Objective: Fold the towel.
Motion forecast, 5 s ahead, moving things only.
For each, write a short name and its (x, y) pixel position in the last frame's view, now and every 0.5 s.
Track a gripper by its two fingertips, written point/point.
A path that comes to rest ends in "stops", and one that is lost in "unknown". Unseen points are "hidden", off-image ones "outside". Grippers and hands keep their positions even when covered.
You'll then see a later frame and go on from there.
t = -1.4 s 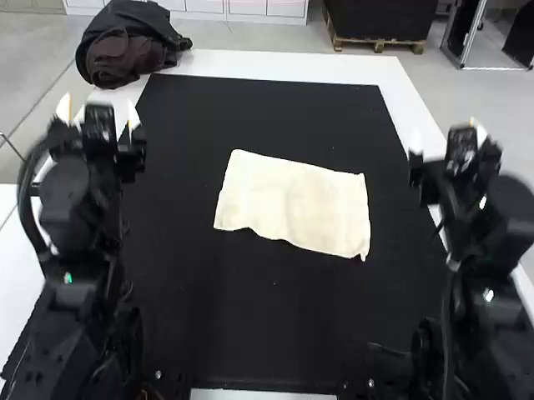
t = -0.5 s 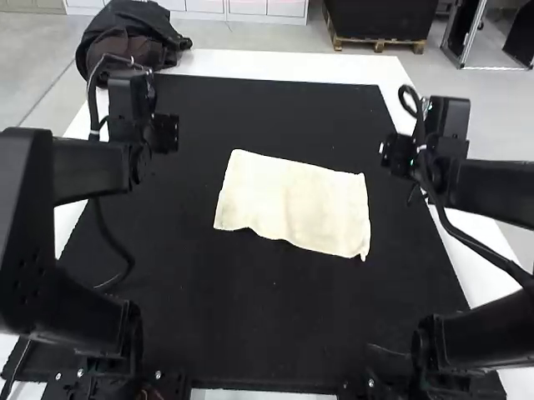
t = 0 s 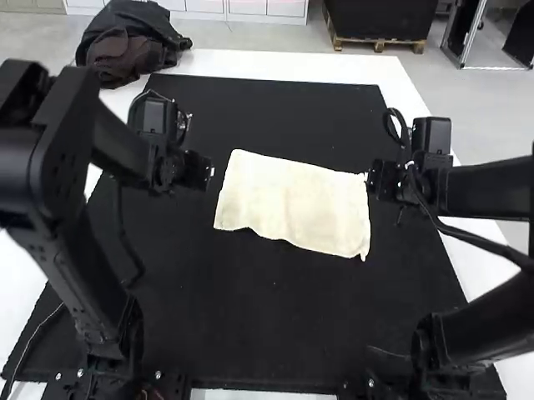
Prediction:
robot's left gripper: (181, 159)/(213, 165) (203, 153)/(232, 158) (214, 154)/(241, 159) (217, 157)/(243, 163) (219, 159)/(244, 164) (220, 160)/(245, 165) (225, 165)/(237, 168) (234, 167)/(234, 167) (232, 166)/(232, 166) (229, 158)/(229, 158) (225, 160)/(225, 160)
robot's right gripper: (368, 173)/(400, 176) (360, 173)/(390, 176) (349, 169)/(377, 171) (346, 174)/(373, 176) (343, 178)/(370, 181) (344, 182)/(370, 184) (350, 184)/(368, 185) (360, 184)/(360, 184) (369, 177)/(369, 177) (370, 179)/(370, 179) (373, 175)/(373, 175)

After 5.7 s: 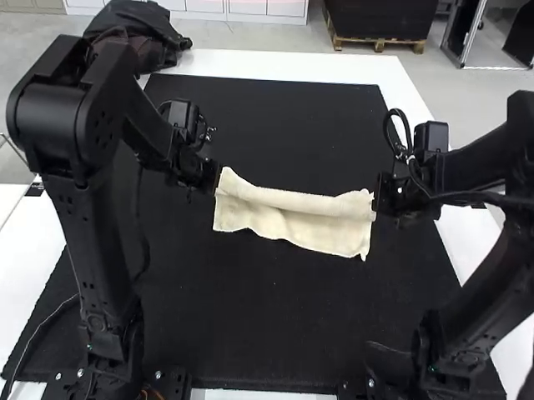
cream towel: (295, 216) (293, 222) (289, 222) stops
robot's left gripper: (218, 181)/(218, 181) (215, 195)/(215, 195) (206, 203)/(219, 207) (194, 199)/(223, 207) (185, 194)/(214, 201) (172, 181)/(203, 186) (160, 165)/(193, 166) (156, 165)/(189, 165) (156, 164)/(189, 165) (157, 171)/(190, 171) (156, 166)/(189, 167)
robot's right gripper: (373, 194)/(373, 194) (372, 215)/(372, 215) (368, 229)/(381, 230) (361, 229)/(389, 230) (359, 231)/(387, 232) (358, 234)/(386, 234) (357, 233)/(385, 233) (355, 219)/(383, 220) (345, 223)/(372, 223) (344, 224)/(371, 224) (356, 230)/(356, 230)

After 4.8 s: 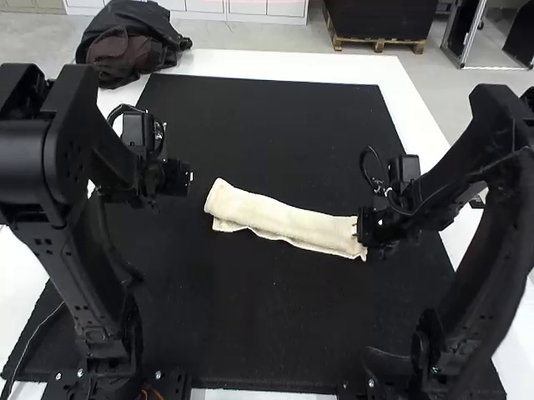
cream towel: (285, 223) (287, 219) (284, 217) (274, 215) (266, 213) (257, 211) (253, 210) (249, 209) stops
robot's left gripper: (157, 171)/(190, 171) (156, 166)/(189, 166) (154, 160)/(188, 161) (152, 160)/(186, 160) (148, 159)/(183, 158) (146, 165)/(181, 163) stops
robot's right gripper: (352, 228)/(363, 228) (358, 222)/(359, 222) (355, 198)/(355, 198) (320, 194)/(320, 194) (290, 189)/(290, 189) (265, 189)/(265, 189) (248, 189)/(248, 189) (239, 186)/(239, 186) (226, 174)/(238, 174) (232, 149)/(244, 150) (249, 177)/(249, 177)

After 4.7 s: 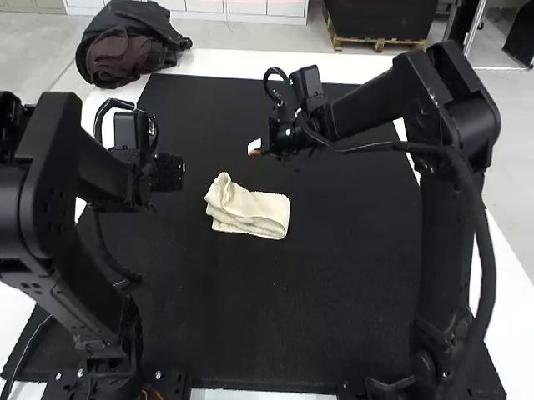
robot's left gripper: (145, 165)/(180, 162) (145, 164)/(180, 161) (144, 158)/(179, 155) (144, 158)/(179, 154) (144, 158)/(179, 154) (144, 158)/(179, 154) (141, 127)/(178, 123) (133, 75)/(172, 72) outside outside (34, 16)/(108, 18)
robot's right gripper: (249, 145)/(249, 145) (246, 181)/(246, 181) (237, 191)/(237, 191) (230, 191)/(230, 191) (225, 194)/(225, 194) (225, 206)/(225, 206) (226, 158)/(226, 158) (261, 59)/(261, 59) outside outside (486, 28)/outside

